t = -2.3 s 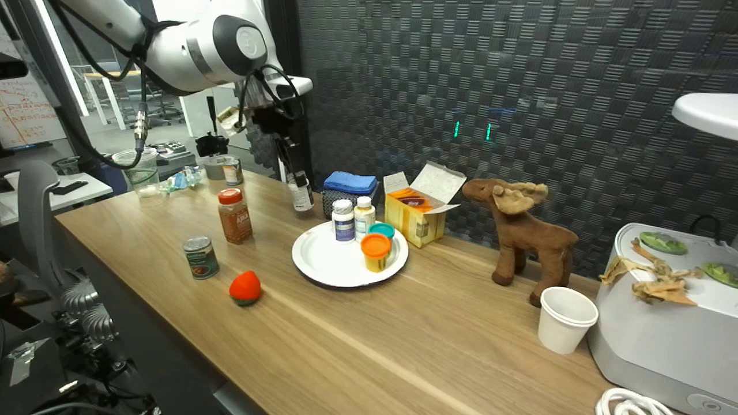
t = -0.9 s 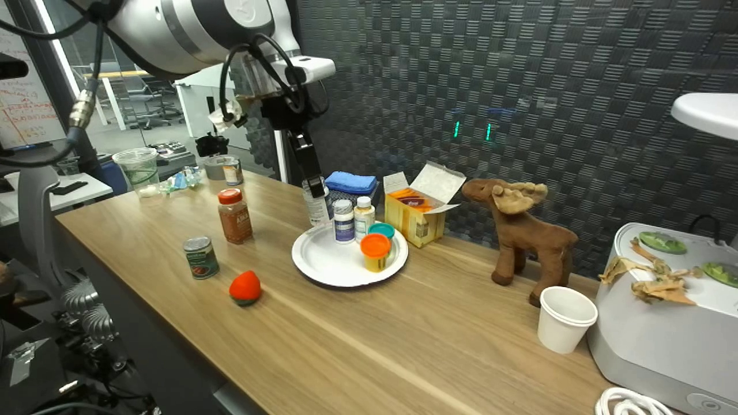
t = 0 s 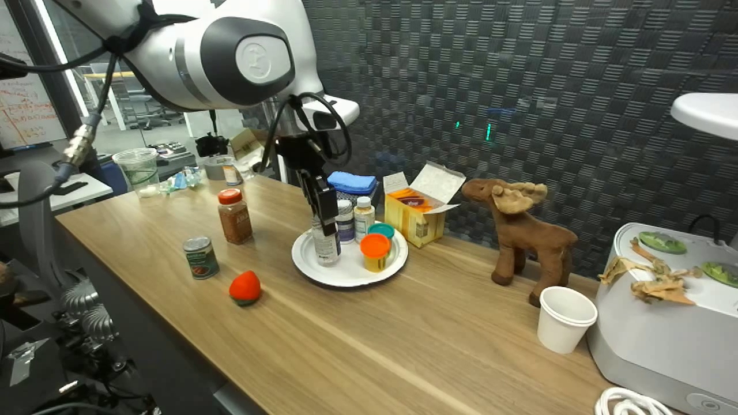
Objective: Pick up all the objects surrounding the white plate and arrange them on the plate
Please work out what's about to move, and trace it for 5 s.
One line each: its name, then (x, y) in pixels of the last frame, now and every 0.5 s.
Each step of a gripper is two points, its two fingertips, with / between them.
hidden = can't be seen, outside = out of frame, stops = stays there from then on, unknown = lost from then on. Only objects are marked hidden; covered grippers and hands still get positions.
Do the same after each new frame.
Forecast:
white pill bottle: (326, 241) (342, 234) (355, 232) stops
gripper: (330, 232)/(322, 222) (348, 228)/(338, 217) (361, 227)/(351, 216) (363, 227)/(353, 216) (366, 227)/(348, 210) (370, 206)/(346, 191) (335, 181)/(318, 168) (277, 191)/(264, 179) (242, 194)/(231, 182) (235, 197)/(222, 185) (239, 206)/(224, 195)

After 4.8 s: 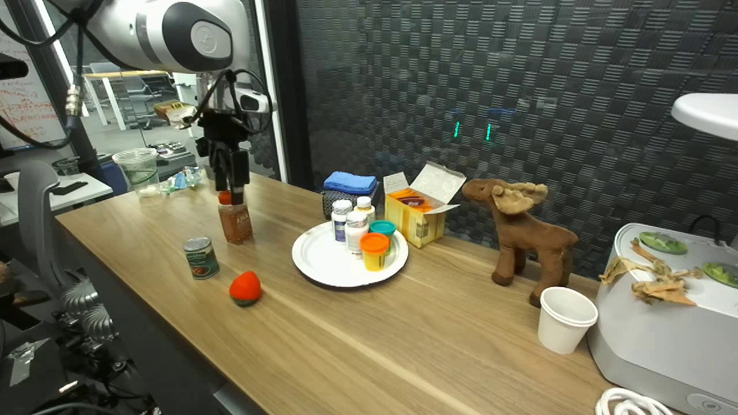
spice jar with red lid: (235, 217) (235, 217) (240, 216) (276, 193) (313, 213) (333, 232) (340, 243) stops
gripper: (238, 203)/(223, 191) (239, 208)/(228, 200) (241, 205)/(231, 198) (275, 180)/(266, 174) (312, 203)/(304, 194) (329, 221)/(322, 209) (342, 234)/(334, 220) (345, 237)/(337, 223) (350, 234)/(335, 212) (342, 206)/(327, 184) (302, 222)/(296, 198)

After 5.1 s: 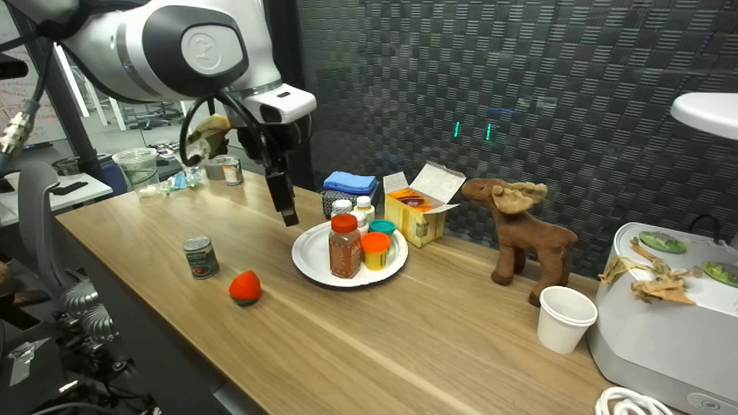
gripper: (295, 223)/(291, 199) (245, 220)/(247, 199) (215, 228)/(221, 207) (194, 239)/(203, 218) (180, 249)/(192, 226) (183, 245)/(197, 220) (188, 249)/(203, 224) (188, 256)/(202, 229) (188, 257)/(201, 230) stops

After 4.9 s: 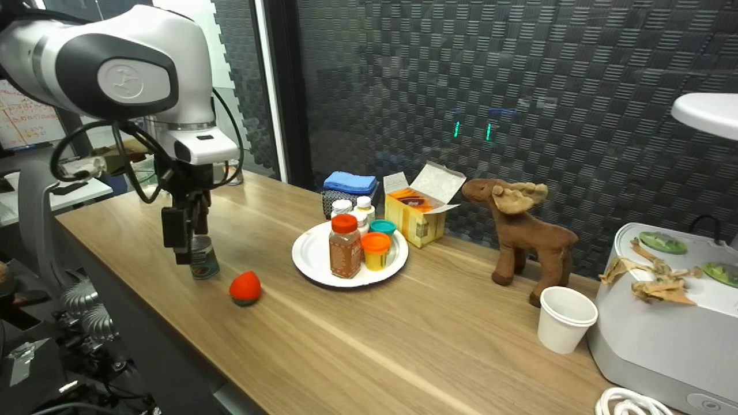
small green can: (202, 258) (202, 258) (203, 260) (226, 234) (273, 214) (309, 223) (323, 239) (326, 235) stops
gripper: (187, 261)/(201, 235) (190, 264)/(201, 242) (196, 260)/(201, 247) (217, 230)/(223, 220) (271, 207)/(275, 196) (306, 222)/(309, 212) (320, 239)/(322, 229) (323, 233)/(323, 222) (301, 244)/(302, 223) (235, 253)/(243, 234) (200, 263)/(215, 246)

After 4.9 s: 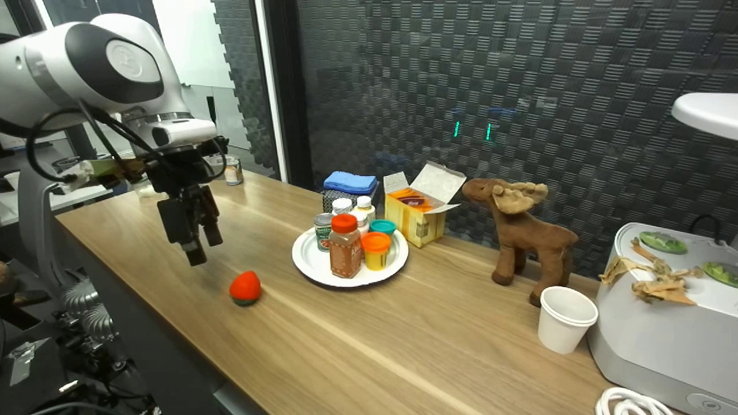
red plush strawberry: (246, 288) (246, 288) (246, 288) (246, 288) (246, 288) (243, 288) (239, 285) (276, 242) (311, 227) (320, 235) (329, 242)
gripper: (202, 261)/(217, 244) (221, 276)/(235, 254) (260, 286)/(254, 255) (243, 298)/(231, 264) (246, 310)/(231, 277) (253, 306)/(240, 281) (246, 301)/(238, 285) (282, 249)/(278, 235) (322, 243)/(320, 227) (317, 244)/(313, 220) (303, 223)/(304, 200)

